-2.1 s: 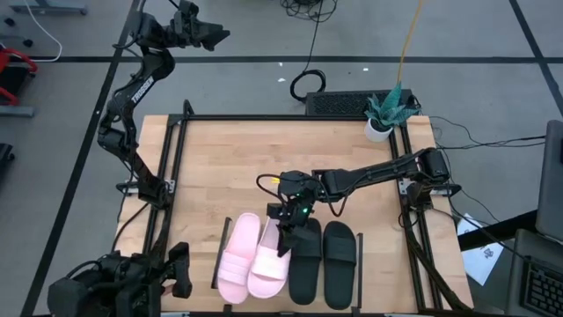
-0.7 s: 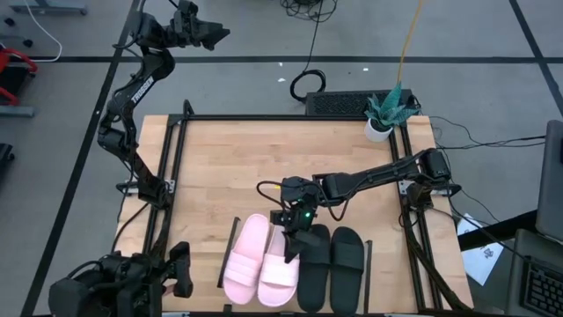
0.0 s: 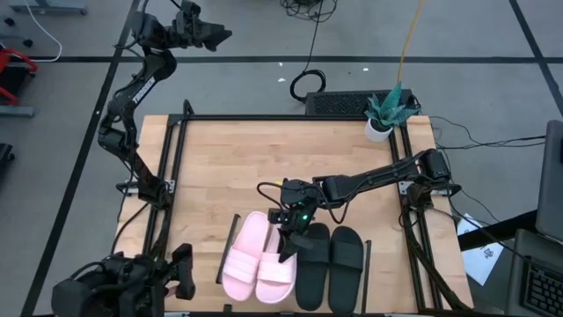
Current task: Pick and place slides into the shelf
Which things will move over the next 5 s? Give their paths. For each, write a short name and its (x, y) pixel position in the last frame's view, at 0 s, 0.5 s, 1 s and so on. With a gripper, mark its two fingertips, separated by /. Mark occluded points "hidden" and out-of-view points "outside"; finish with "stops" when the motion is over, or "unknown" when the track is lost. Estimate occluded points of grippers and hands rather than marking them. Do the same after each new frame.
robot's left gripper: (231, 33)/(224, 28) (232, 34)/(225, 29) (234, 35)/(227, 30) (231, 38)/(224, 33) (230, 38)/(223, 35) (230, 46)/(221, 44) (191, 86)/(172, 92) (202, 129)/(193, 135) (184, 154)/(182, 160) (180, 165)/(181, 170) (176, 167)/(177, 172)
robot's right gripper: (279, 262)/(277, 259) (278, 263)/(275, 259) (276, 263)/(272, 258) (266, 227)/(262, 223) (271, 171)/(267, 169) (333, 167)/(324, 165) (355, 193)/(351, 187) (356, 241)/(356, 234) (368, 241)/(369, 236) (379, 240)/(382, 236) (374, 254)/(378, 251)

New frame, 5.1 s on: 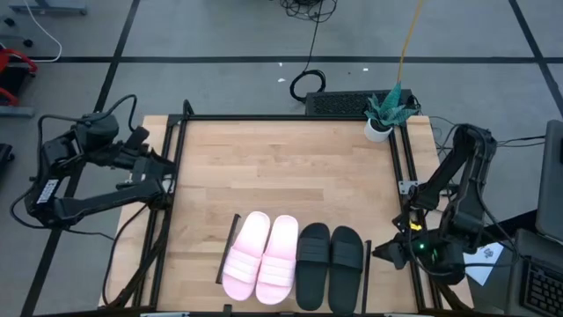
black slide: (312, 266) (312, 266) (312, 266) (311, 266) (311, 265) (311, 263) (310, 257) (309, 254) stops
black slide: (346, 269) (346, 269) (346, 269) (345, 269) (345, 268) (344, 265) (343, 256) (341, 253) stops
black shoe shelf: (296, 263) (296, 263) (296, 263) (296, 263) (295, 263) (295, 261) (294, 257) (293, 254) stops
robot's right gripper: (373, 255)/(376, 251) (370, 253)/(374, 249) (363, 256)/(366, 253) (362, 255)/(366, 251) (364, 255)/(366, 253) (364, 248)/(364, 248) (361, 237)/(361, 237) (357, 232)/(358, 232) stops

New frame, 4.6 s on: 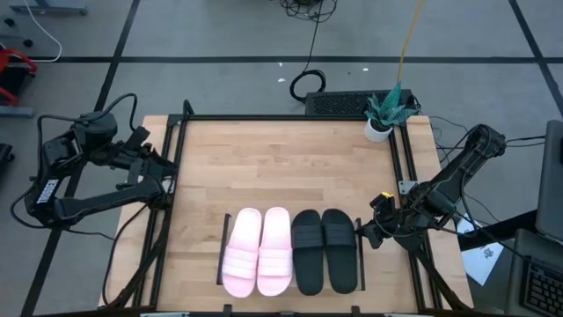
robot's left gripper: (178, 166)/(177, 172) (178, 166)/(177, 172) (178, 166)/(177, 172) (178, 166)/(177, 172) (178, 166)/(177, 172) (178, 166)/(177, 173) (170, 163)/(168, 171) (89, 160)/(80, 175) (90, 223)/(83, 241) (155, 207)/(150, 223) (127, 198)/(128, 218)
robot's right gripper: (356, 230)/(358, 228) (358, 229)/(360, 227) (355, 228)/(359, 224) (356, 231)/(360, 227) (357, 231)/(361, 227) (362, 230)/(366, 227) (370, 221)/(373, 219) (383, 181)/(381, 176) (382, 181)/(380, 174) (374, 189)/(373, 180) (379, 181)/(377, 173)

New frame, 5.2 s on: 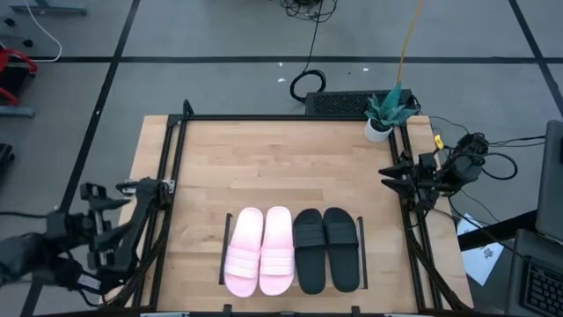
robot's left gripper: (132, 200)/(135, 221) (143, 163)/(144, 183) (155, 168)/(149, 187) (165, 176)/(156, 192) (176, 170)/(169, 187) (193, 161)/(188, 177) (203, 186)/(193, 200) (211, 166)/(207, 180) (215, 178)/(211, 193) (215, 179)/(211, 194) (211, 183)/(206, 198)
robot's right gripper: (380, 180)/(378, 172) (382, 180)/(379, 172) (382, 179)/(379, 172) (381, 170)/(380, 163) (371, 176)/(372, 168) (368, 176)/(369, 169) (350, 173)/(353, 166) (339, 171)/(343, 164) (343, 179)/(344, 173) (353, 174)/(353, 167) (354, 177)/(354, 170)

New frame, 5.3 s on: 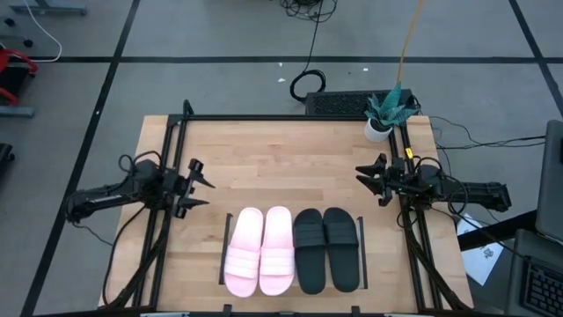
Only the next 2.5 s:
robot's left gripper: (215, 189)/(209, 204) (219, 173)/(218, 188) stops

